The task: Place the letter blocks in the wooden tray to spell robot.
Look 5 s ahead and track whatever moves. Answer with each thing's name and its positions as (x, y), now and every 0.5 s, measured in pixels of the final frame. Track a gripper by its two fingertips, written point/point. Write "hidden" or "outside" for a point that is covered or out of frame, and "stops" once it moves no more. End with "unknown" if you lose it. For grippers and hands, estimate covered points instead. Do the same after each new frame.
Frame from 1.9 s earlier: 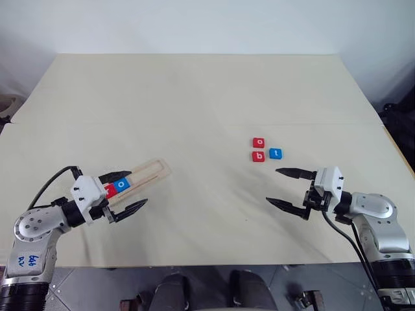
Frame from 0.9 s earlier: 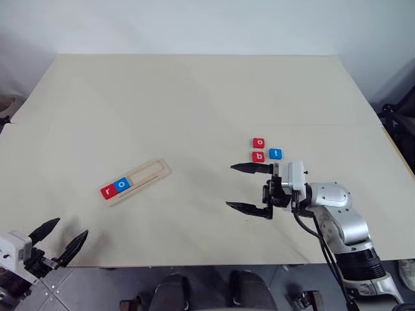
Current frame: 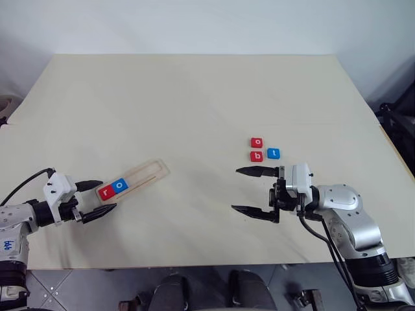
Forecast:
wooden tray: (133, 183) (137, 181) (174, 188) (210, 194) (223, 196) (223, 196) (223, 196) (220, 196) stops
red letter r block: (106, 192) (112, 190) (148, 191) (184, 191) (196, 191) (197, 191) (197, 191) (194, 192) stops
blue letter o block: (119, 186) (124, 184) (161, 188) (197, 191) (209, 192) (210, 192) (210, 192) (207, 192) stops
red letter b block: (256, 156) (259, 157) (261, 157) (263, 157) (261, 157) (262, 157) (262, 157) (258, 156) (258, 156) (265, 161) (273, 165)
left gripper: (103, 182)/(117, 204) (111, 181)/(123, 202) (149, 181)/(155, 205) (187, 181)/(188, 207) (190, 172)/(191, 200) (168, 168)/(175, 196) (162, 166)/(173, 195) (163, 166)/(175, 194) (165, 167)/(176, 194) (169, 167)/(180, 196) (173, 168)/(183, 197)
right gripper: (235, 170)/(231, 206) (239, 167)/(233, 203) (268, 179)/(256, 210) (296, 190)/(280, 218) (318, 192)/(296, 214) (314, 158)/(288, 172) (297, 148)/(272, 156) (289, 145)/(265, 152) (263, 145)/(245, 159) (269, 152)/(256, 164) (276, 159)/(267, 169)

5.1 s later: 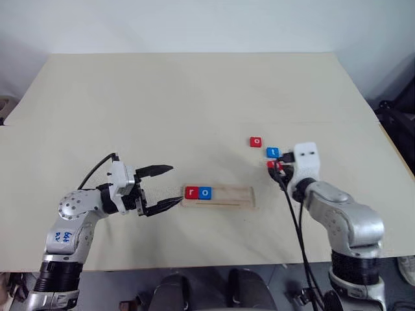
red letter b block: (274, 166) (284, 184) (285, 194) (287, 199) (285, 200) (241, 188) (225, 189) (224, 192) stops
left gripper: (174, 168)/(184, 197) (177, 169)/(186, 198) (177, 169)/(185, 199) (184, 181)/(188, 215) (188, 185)/(191, 220) (182, 181)/(187, 214) (179, 181)/(187, 213) (178, 180)/(187, 212) (180, 179)/(189, 211) stops
right gripper: (277, 160)/(269, 170) (290, 177)/(284, 194) (295, 186)/(290, 212) (290, 187)/(292, 216) (283, 193)/(285, 208) (241, 181)/(241, 196) (224, 182)/(223, 196) (221, 178)/(220, 203) (232, 185)/(232, 195) (229, 194)/(229, 197) (234, 190)/(234, 192)

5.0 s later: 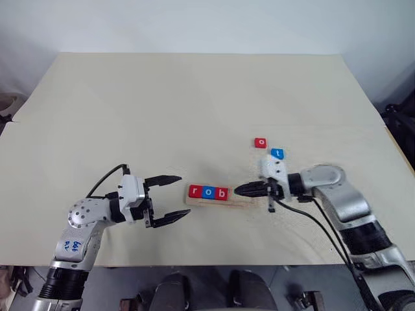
red letter o block: (260, 143) (259, 143) (258, 143) (261, 143) (259, 143) (257, 142) (254, 141) (259, 147) (278, 183) (281, 193) (282, 193)
left gripper: (182, 178)/(191, 210) (180, 175)/(189, 206) (178, 172)/(188, 202) (180, 171)/(189, 201) (180, 172)/(189, 202) (180, 171)/(190, 201) (180, 170)/(191, 200) (183, 171)/(192, 201) (188, 173)/(195, 203) (186, 173)/(194, 203) (184, 176)/(192, 206)
right gripper: (234, 190)/(234, 192) (259, 173)/(251, 182) (285, 156)/(268, 171) (288, 142)/(267, 156) (289, 143)/(266, 155) (276, 137)/(256, 147) (257, 132)/(247, 144) (261, 141)/(254, 151) (282, 177)/(273, 188) (289, 183)/(278, 202) (290, 182)/(284, 206)

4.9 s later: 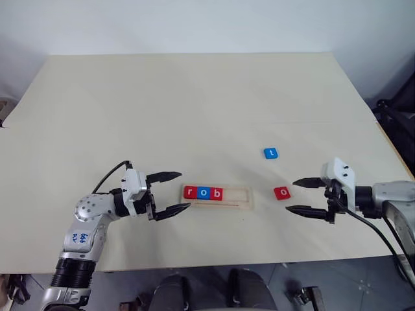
red letter o block: (282, 193) (283, 193) (262, 193) (241, 192) (234, 193) stops
left gripper: (182, 174)/(191, 203) (189, 182)/(193, 216) (188, 181)/(193, 215) (187, 179)/(193, 213) (186, 178)/(193, 212) (186, 177)/(193, 210) (186, 176)/(193, 209) (186, 176)/(193, 209) (186, 174)/(194, 206) (185, 169)/(193, 199) (185, 168)/(194, 198)
right gripper: (292, 183)/(285, 207) (279, 179)/(281, 201) (258, 182)/(259, 200) (238, 184)/(237, 199) (230, 183)/(229, 204) (240, 189)/(239, 204) (249, 193)/(249, 196) (254, 188)/(254, 190) (280, 182)/(274, 189) (321, 185)/(295, 199) (303, 163)/(280, 172)

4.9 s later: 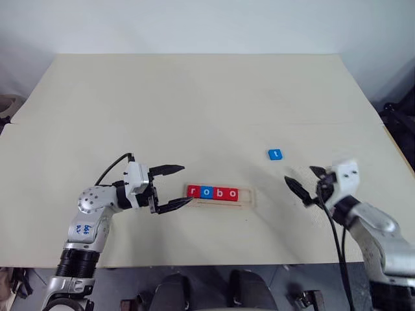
blue letter t block: (275, 154) (276, 154) (277, 170) (277, 183) (276, 194) (275, 194) (255, 191) (244, 191) (246, 193) stops
left gripper: (185, 167)/(194, 198) (184, 170)/(194, 200) (185, 171)/(195, 201) (184, 171)/(194, 201) (183, 171)/(192, 201) (185, 178)/(192, 211) (187, 179)/(193, 214) (187, 177)/(193, 212) (187, 176)/(193, 211) (186, 176)/(193, 211) (171, 175)/(179, 207)
right gripper: (309, 167)/(284, 176) (277, 148)/(263, 157) (280, 165)/(268, 173) (282, 175)/(271, 189) (282, 179)/(271, 205) (275, 184)/(273, 202) (253, 184)/(253, 199) (240, 185)/(240, 199) (243, 186)/(242, 200) (249, 179)/(248, 201) (261, 180)/(258, 208)

